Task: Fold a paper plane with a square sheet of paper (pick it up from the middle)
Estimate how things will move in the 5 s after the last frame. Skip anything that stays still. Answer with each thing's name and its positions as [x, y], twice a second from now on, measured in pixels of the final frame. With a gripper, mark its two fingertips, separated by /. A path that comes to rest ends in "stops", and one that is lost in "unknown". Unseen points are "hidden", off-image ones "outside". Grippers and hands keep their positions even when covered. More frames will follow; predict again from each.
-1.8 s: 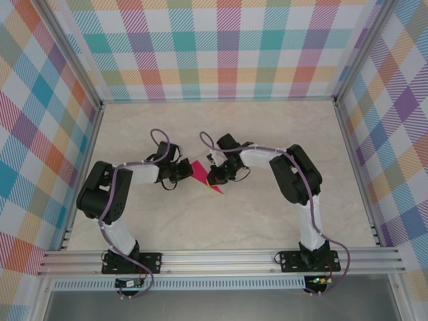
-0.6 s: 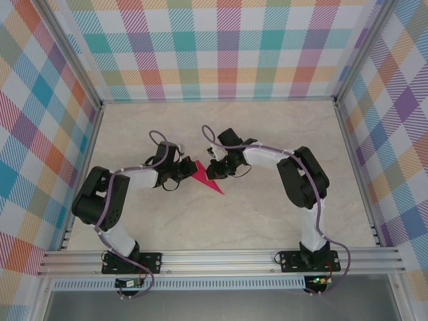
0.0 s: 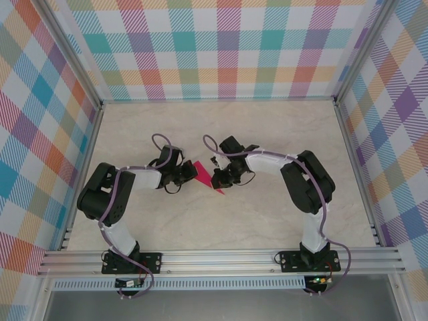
robot's left gripper: [197, 173]/[197, 173] [197, 172]/[197, 172] [206, 173]/[207, 173] [216, 183]/[216, 183] [213, 183]/[214, 183] [213, 183]/[213, 183] [212, 182]/[212, 182] [201, 175]/[201, 175] [184, 170]/[184, 169] [165, 159]/[172, 154] [170, 171]/[191, 161]
robot's right gripper: [213, 188]/[214, 188] [217, 190]/[218, 190] [218, 192]/[218, 192] [218, 192]/[219, 192] [218, 191]/[218, 191] [217, 190]/[218, 190] [219, 190]/[219, 190] [219, 190]/[219, 190] [219, 190]/[219, 190] [218, 179]/[221, 179] [226, 161]/[244, 163]

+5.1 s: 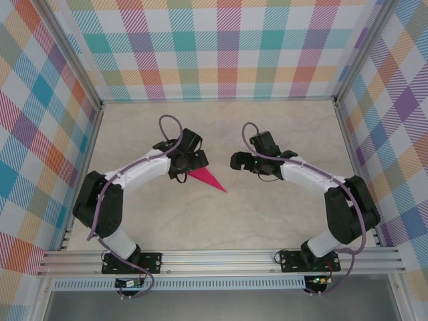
red paper plane: [202, 175] [202, 175] [202, 175] [201, 175] [200, 175] [201, 173] [218, 170] [234, 174] [227, 178] stops
robot's left gripper: [179, 171]/[201, 162] [193, 179]/[211, 173] [193, 180]/[209, 174] [193, 180]/[204, 175] [194, 180]/[200, 176] [197, 176]/[197, 176] [221, 160]/[221, 160] [227, 171]/[227, 171] [220, 175]/[220, 175] stops
robot's right gripper: [234, 162]/[254, 166] [247, 162]/[267, 167] [248, 161]/[268, 167] [248, 161]/[268, 167] [247, 162]/[267, 168] [247, 162]/[265, 168] [250, 155]/[266, 162] [239, 165]/[249, 169] [228, 172]/[236, 174] [226, 174]/[233, 175] [227, 177]/[236, 179]

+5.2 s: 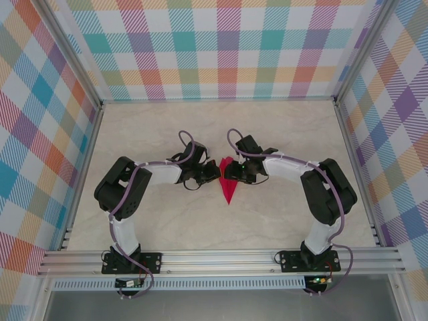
red paper plane: [229, 177] [229, 177] [229, 177] [231, 177] [236, 175] [235, 176] [235, 175] [225, 148] [224, 139] stops
robot's left gripper: [220, 175]/[220, 175] [220, 175]/[220, 175] [220, 175]/[220, 175] [210, 174]/[218, 169] [180, 168]/[198, 160] [176, 171]/[196, 161] [176, 171]/[196, 161] [168, 174]/[189, 165] [162, 173]/[184, 163] [162, 174]/[184, 165] [158, 167]/[181, 159]
robot's right gripper: [226, 177]/[236, 180] [223, 182]/[234, 185] [225, 184]/[233, 186] [232, 183]/[233, 183] [237, 180]/[239, 180] [236, 182]/[239, 182] [237, 182]/[239, 182] [226, 154]/[226, 154] [225, 143]/[226, 143] [226, 148]/[227, 148] [222, 141]/[232, 141]

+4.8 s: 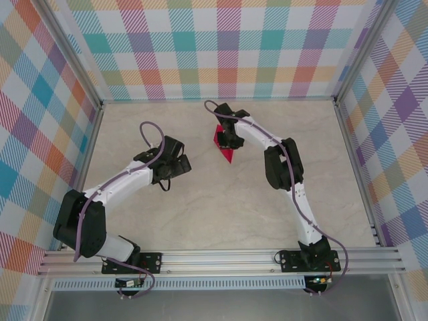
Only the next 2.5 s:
robot's left gripper: [160, 174]/[183, 165] [140, 152]/[164, 143] [108, 163]/[132, 152] [114, 167]/[138, 158] [132, 161]/[155, 157] [136, 160]/[158, 157]
robot's right gripper: [224, 148]/[229, 148] [236, 111]/[262, 114] [297, 148]/[322, 156] [293, 155]/[317, 160] [286, 152]/[309, 154] [283, 154]/[305, 154]

